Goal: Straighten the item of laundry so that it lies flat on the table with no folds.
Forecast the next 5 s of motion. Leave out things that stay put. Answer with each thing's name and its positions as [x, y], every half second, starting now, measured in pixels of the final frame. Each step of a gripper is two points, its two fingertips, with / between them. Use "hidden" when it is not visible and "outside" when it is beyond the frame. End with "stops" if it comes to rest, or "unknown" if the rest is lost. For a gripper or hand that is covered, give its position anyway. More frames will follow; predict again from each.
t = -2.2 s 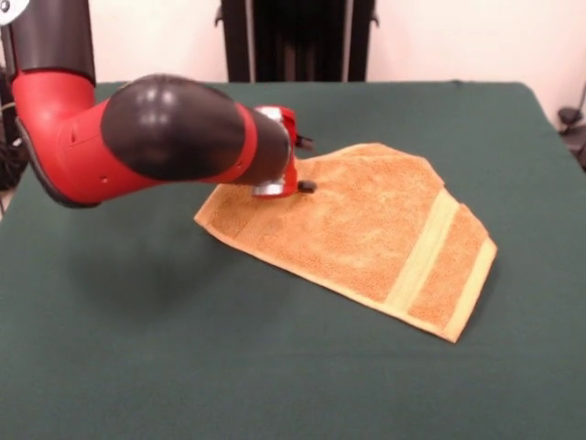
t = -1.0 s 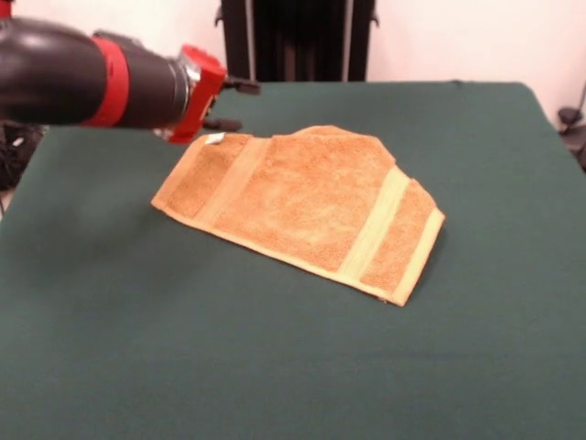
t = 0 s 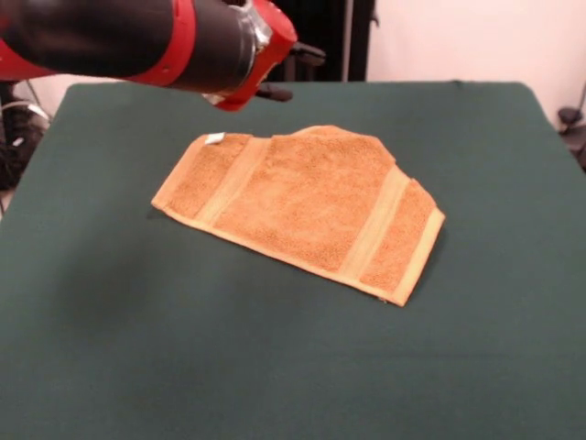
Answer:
gripper: [318, 61]/[294, 87] [354, 124]/[328, 147] [404, 187]/[376, 204] [375, 188]/[348, 203] [364, 185]/[338, 201] [363, 185]/[338, 202] [358, 178]/[337, 201] [339, 166]/[331, 196] [326, 164]/[328, 195] [315, 165]/[324, 195] [303, 171]/[320, 197]

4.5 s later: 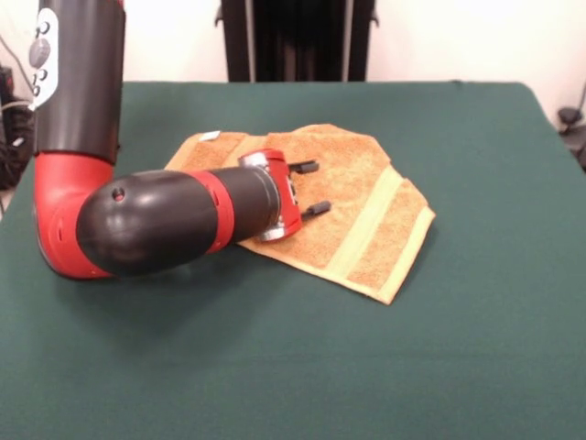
orange towel: [297, 202] [297, 203] [294, 206] [289, 217] [285, 229] [285, 240] [289, 253] [294, 306] [289, 374] [280, 412] [265, 412]
gripper: [314, 165]/[324, 195] [301, 172]/[319, 197] [290, 182]/[313, 201] [286, 204]/[309, 219] [281, 216]/[306, 230] [282, 233]/[306, 246] [278, 255]/[299, 253] [272, 323]/[288, 306] outside/[266, 427] outside outside

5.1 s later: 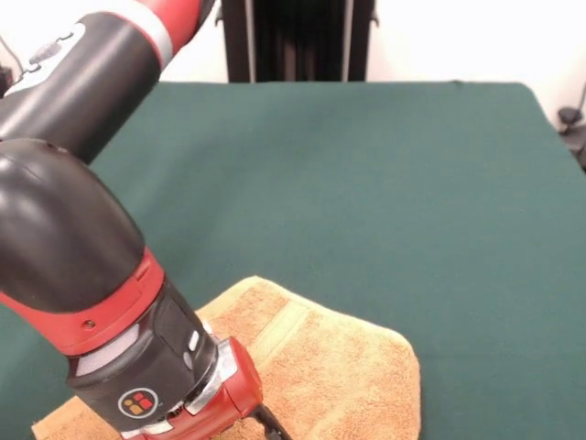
orange towel: [262, 412] [259, 411] [255, 408] [254, 408] [253, 407] [245, 403] [220, 389] [191, 373] [178, 360] [178, 354] [182, 349]
gripper: outside outside outside/[269, 425] outside/[267, 422] outside/[264, 420] [217, 437]/[258, 415] [193, 414]/[234, 394] [162, 386]/[203, 370] [155, 363]/[194, 348] [156, 353]/[194, 339] [159, 352]/[195, 349]

